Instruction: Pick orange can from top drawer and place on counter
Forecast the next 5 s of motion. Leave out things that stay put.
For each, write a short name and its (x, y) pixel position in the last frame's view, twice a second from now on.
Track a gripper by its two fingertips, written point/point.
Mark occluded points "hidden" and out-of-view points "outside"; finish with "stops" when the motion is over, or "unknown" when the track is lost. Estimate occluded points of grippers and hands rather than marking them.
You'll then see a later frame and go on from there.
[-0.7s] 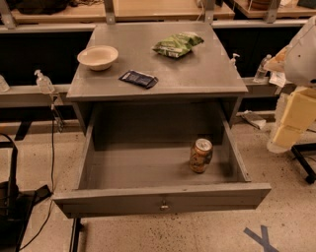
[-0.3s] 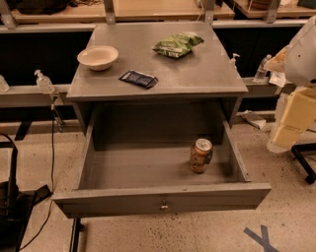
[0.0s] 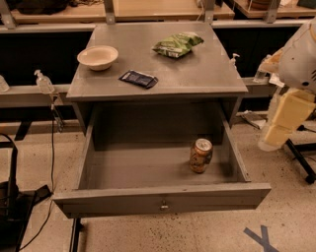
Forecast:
orange can: (201, 156) (201, 156) (201, 156) (201, 156) (201, 156) (201, 156) (201, 156) (201, 156) (199, 158) (202, 148) (206, 124)
white gripper with yellow fingers: (265, 147)/(260, 68) (209, 161)/(216, 100) (180, 163)/(196, 113) (169, 160)/(189, 116) (179, 164)/(197, 118) (190, 168)/(205, 120) (189, 169)/(204, 124) (188, 167)/(202, 131) (191, 160)/(197, 142) (193, 149)/(200, 132) (198, 125)/(205, 108)

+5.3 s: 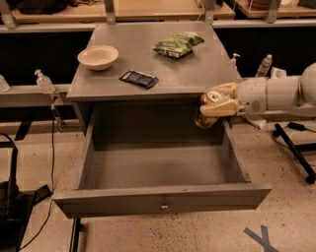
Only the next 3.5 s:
orange can: (209, 109) (207, 86) (203, 69) (207, 57) (211, 55) (211, 58) (211, 61) (211, 64)
white gripper with yellow fingers: (202, 110)/(207, 92) (201, 85)/(206, 68) (196, 67)/(199, 52) (198, 53)/(203, 40) (196, 50)/(203, 40) (197, 52)/(200, 43) (198, 55)/(198, 46) (198, 56)/(196, 48)

